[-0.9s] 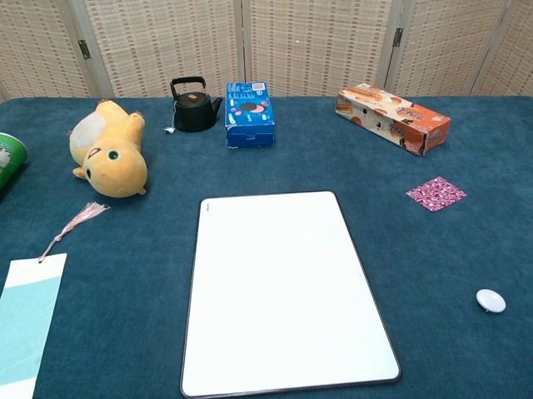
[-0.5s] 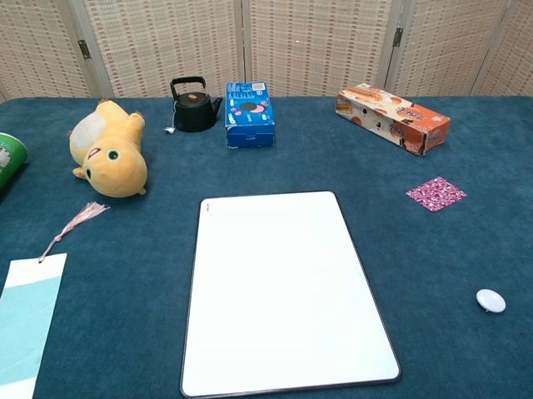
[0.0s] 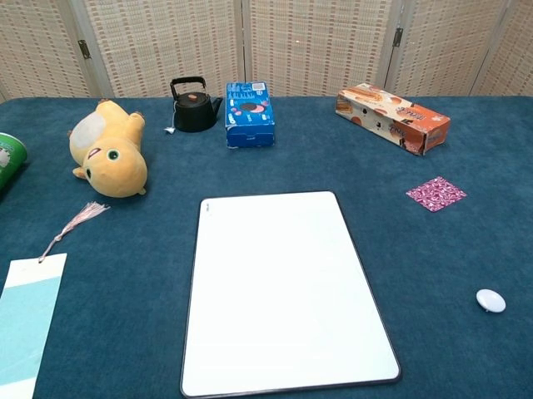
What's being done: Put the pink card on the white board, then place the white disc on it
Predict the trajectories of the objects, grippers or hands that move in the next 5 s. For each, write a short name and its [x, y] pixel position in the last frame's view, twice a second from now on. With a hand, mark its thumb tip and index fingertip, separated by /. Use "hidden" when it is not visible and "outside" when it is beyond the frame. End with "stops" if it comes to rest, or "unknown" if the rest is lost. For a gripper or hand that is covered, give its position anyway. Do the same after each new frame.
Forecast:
pink patterned card: [436, 194] [436, 194] [436, 194] [436, 194] [436, 194] [436, 194] [436, 194] [437, 195] [427, 190] [366, 200] [309, 233]
silver and black robot hand: outside [531, 151]/[504, 104] [486, 184]/[446, 146] [472, 199]/[434, 167] [460, 202]/[426, 172] [451, 205]/[421, 177] [450, 206]/[423, 181] [451, 206]/[426, 182] [442, 200]/[417, 177] [385, 208]/[355, 185] [333, 229]/[287, 195]

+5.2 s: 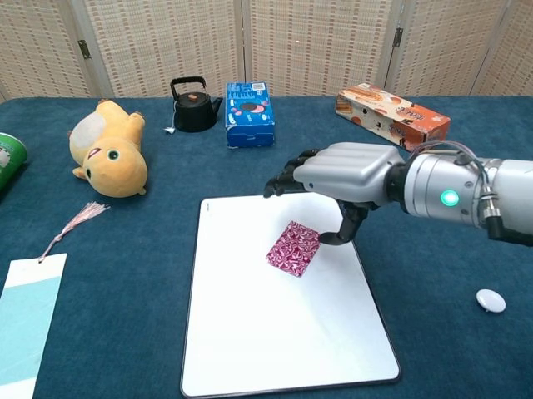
white disc: [491, 301] [491, 301] [491, 301] [491, 301] [491, 301] [484, 296] [426, 261] [344, 242] [300, 243] [301, 249] [301, 249]
silver and black robot hand: [321, 238]/[266, 195] [407, 231]/[361, 199] [499, 283]/[456, 255] [513, 315]/[473, 288] [510, 313]/[476, 292] [498, 307]/[469, 288] [439, 270]/[414, 254] [356, 249]/[334, 236] [315, 243]/[290, 224] [377, 204]/[334, 159] [531, 130]/[501, 82]

